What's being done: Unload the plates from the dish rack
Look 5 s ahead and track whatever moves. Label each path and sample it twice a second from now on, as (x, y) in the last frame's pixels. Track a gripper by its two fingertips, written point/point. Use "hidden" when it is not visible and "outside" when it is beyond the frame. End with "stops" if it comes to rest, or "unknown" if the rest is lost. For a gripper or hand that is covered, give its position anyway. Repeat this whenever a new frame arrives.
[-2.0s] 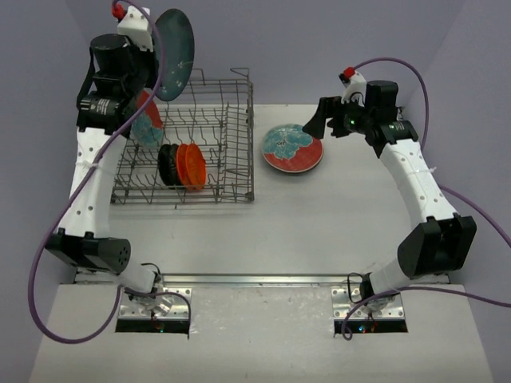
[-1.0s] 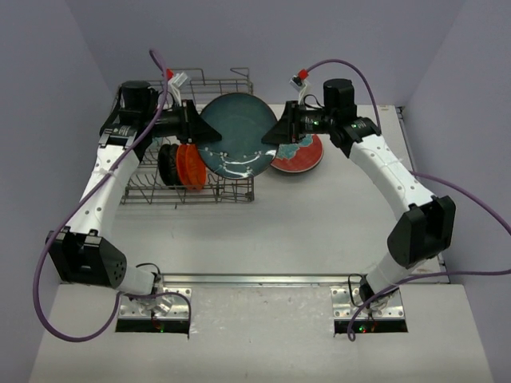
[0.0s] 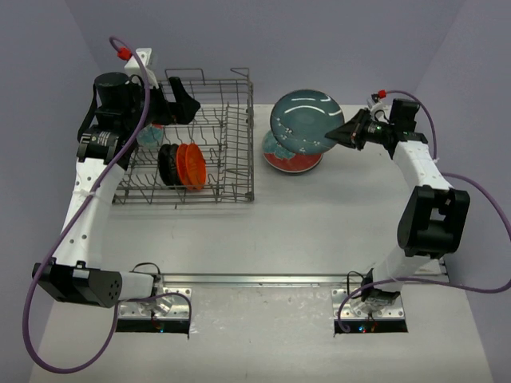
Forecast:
large dark teal plate: (307, 121) (303, 138) (290, 146) (291, 146) (294, 146) stops
robot's left gripper: (170, 101)/(198, 104) (167, 101)/(196, 104) (167, 103)/(196, 104) (168, 104)/(197, 105) (169, 109)/(198, 109) (164, 109)/(193, 108) (114, 80)/(138, 76) (118, 108)/(133, 105) (128, 111)/(134, 109) (129, 109)/(130, 109) (129, 107)/(130, 107)
robot's right gripper: (327, 135)/(327, 136) (318, 149)/(318, 149) (307, 155)/(307, 155) (306, 155)/(306, 155) (304, 145)/(310, 154) (308, 138)/(326, 150) (308, 141)/(332, 145) (315, 142)/(340, 140) stops

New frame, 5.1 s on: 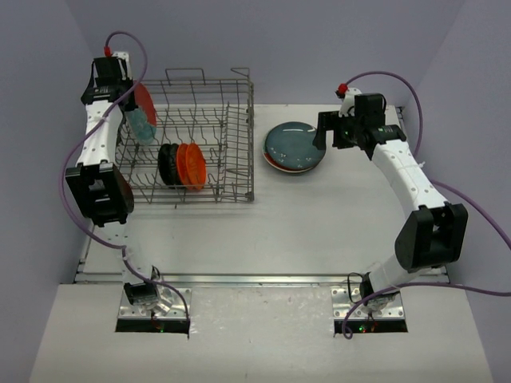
red plate with teal flower: (141, 113) (161, 97) (212, 119) (236, 136) (254, 138) (301, 125) (304, 135) (300, 144) stops
robot's left gripper: (127, 103)/(128, 103) (136, 64)/(137, 64) (191, 98)/(192, 99) (212, 121)/(212, 121) (215, 126)/(225, 128) (200, 111)/(221, 115) (191, 109)/(215, 111) (191, 109)/(214, 111) (189, 109)/(213, 111) (157, 113)/(188, 111) (155, 122)/(166, 122)
robot's right gripper: (314, 142)/(339, 139) (310, 141)/(335, 138) (286, 132)/(304, 128) (265, 135)/(279, 130) (265, 138)/(265, 138) (320, 130)/(320, 130) (323, 141)/(323, 141) (318, 148)/(318, 148) (308, 137)/(318, 149) (309, 135)/(332, 139) (324, 137)/(352, 135)

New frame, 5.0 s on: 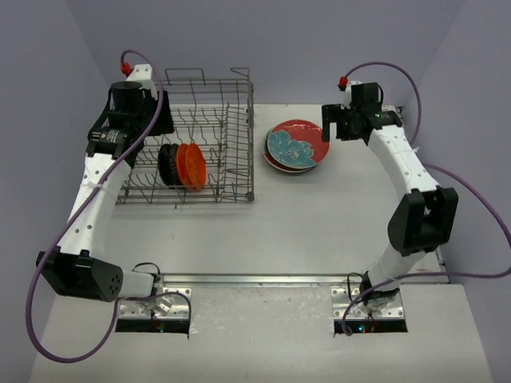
small black plate: (166, 165) (166, 165) (165, 165) (164, 157) (162, 148) (186, 149) (215, 152) (244, 152) (293, 146) (361, 149) (356, 156)
robot's left gripper: (153, 120)/(168, 120) (158, 146)/(162, 146) (153, 151)/(156, 151) (157, 155)/(159, 155) (155, 147)/(156, 147) (154, 93)/(154, 93) (205, 127)/(205, 127) (221, 138)/(221, 138) (197, 126)/(223, 134) (185, 123)/(213, 127) (184, 124)/(210, 127)
robot's right gripper: (323, 136)/(350, 134) (330, 154)/(358, 151) (328, 160)/(355, 157) (327, 160)/(354, 157) (325, 155)/(353, 151) (314, 145)/(339, 140) (273, 132)/(288, 126) (254, 144)/(255, 143) (326, 138)/(326, 138) (376, 159)/(376, 159) (369, 160)/(369, 161)

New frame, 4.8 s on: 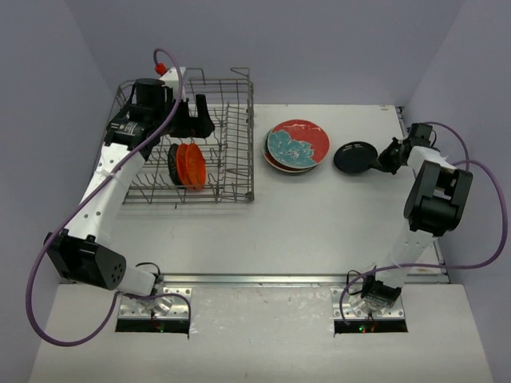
small black plate: (176, 165) (176, 165) (176, 165) (176, 165) (175, 164) (171, 138) (190, 125) (232, 150) (276, 145) (324, 142) (359, 148)
robot's left gripper: (185, 124)/(212, 127) (179, 124)/(207, 126) (163, 137)/(183, 137) (163, 151)/(172, 151) (164, 160)/(171, 160) (165, 155)/(165, 155) (157, 102)/(157, 102) (212, 137)/(212, 137) (221, 143)/(222, 144) (205, 132)/(229, 141) (200, 126)/(226, 134)
robot's right gripper: (370, 164)/(370, 164) (366, 154)/(372, 162) (365, 152)/(381, 161) (349, 133)/(376, 136) (348, 141)/(376, 141) (343, 142)/(370, 141) (329, 138)/(353, 133) (268, 152)/(281, 144) (258, 155)/(258, 155) (351, 155)/(351, 155) (365, 163)/(365, 163)

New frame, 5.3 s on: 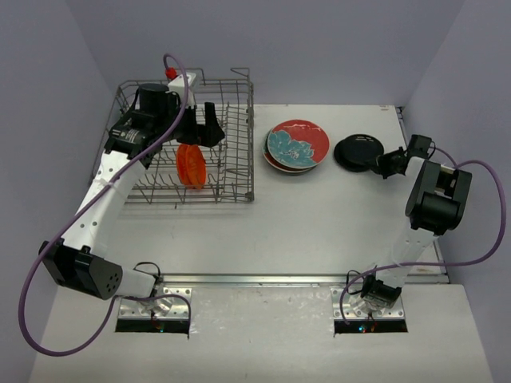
small orange plate: (184, 165) (184, 165) (184, 165) (184, 165) (181, 150) (189, 124) (220, 128) (275, 143) (350, 142) (366, 158) (362, 157)
robot's left gripper: (198, 128)/(224, 136) (169, 124)/(194, 125) (163, 143)/(176, 143) (169, 159)/(179, 159) (173, 156)/(174, 156) (162, 96)/(162, 96) (215, 131)/(215, 131) (213, 131)/(227, 142) (189, 120)/(218, 131) stops
robot's right gripper: (366, 163)/(366, 163) (362, 148)/(367, 169) (352, 143)/(372, 156) (346, 153)/(369, 160) (345, 152)/(369, 158) (329, 142)/(352, 144) (265, 150)/(281, 142) (264, 151)/(264, 151) (369, 162)/(369, 162) (367, 173)/(367, 173) (361, 158)/(363, 174)

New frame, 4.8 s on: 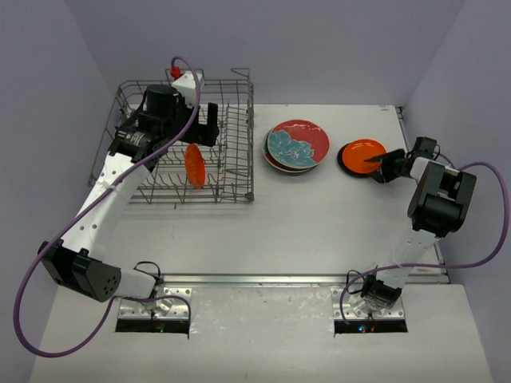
small orange plate: (196, 166) (196, 166) (196, 166) (196, 166) (186, 137) (223, 123) (240, 151) (323, 141) (361, 156) (367, 151) (362, 155)
robot's left gripper: (188, 122)/(218, 132) (180, 132)/(208, 139) (182, 161)/(196, 163) (182, 166)/(188, 166) (179, 142)/(180, 142) (205, 116)/(206, 116) (233, 152)/(234, 152) (219, 141)/(240, 157) (210, 132)/(235, 144) stops
robot's right gripper: (366, 162)/(367, 172) (357, 153)/(364, 172) (350, 154)/(367, 167) (350, 155)/(368, 167) (349, 153)/(367, 163) (302, 151)/(318, 148) (262, 160)/(268, 157) (313, 154)/(313, 154) (368, 169)/(368, 169) (368, 163)/(368, 163) (363, 157)/(364, 170)

